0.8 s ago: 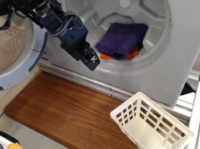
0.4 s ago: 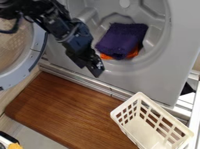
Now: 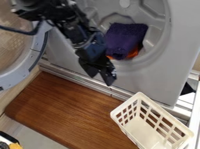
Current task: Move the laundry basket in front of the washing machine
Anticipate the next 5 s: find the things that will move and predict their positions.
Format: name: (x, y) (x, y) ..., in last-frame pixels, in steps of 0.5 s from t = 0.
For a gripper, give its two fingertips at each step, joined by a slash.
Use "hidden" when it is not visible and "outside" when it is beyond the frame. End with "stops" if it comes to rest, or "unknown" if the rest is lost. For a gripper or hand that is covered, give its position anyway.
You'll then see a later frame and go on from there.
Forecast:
white plastic laundry basket: (151, 127) (150, 127) (150, 127) (150, 126) (149, 124) (149, 121) (142, 114) (126, 99) (107, 97) (90, 100) (88, 106)
black robot gripper: (109, 85)/(92, 77) (115, 94)/(100, 85) (121, 102)/(107, 93) (128, 110)/(114, 100) (128, 109)/(117, 101) (126, 106)/(118, 99) (117, 98)/(112, 92) (99, 82)/(93, 78) (82, 83)/(76, 79) (67, 89)/(62, 85) (66, 97)/(61, 93)

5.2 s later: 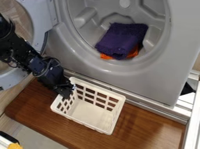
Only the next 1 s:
black robot gripper: (67, 98)/(62, 94) (71, 99)/(59, 94) (74, 92)/(60, 87)

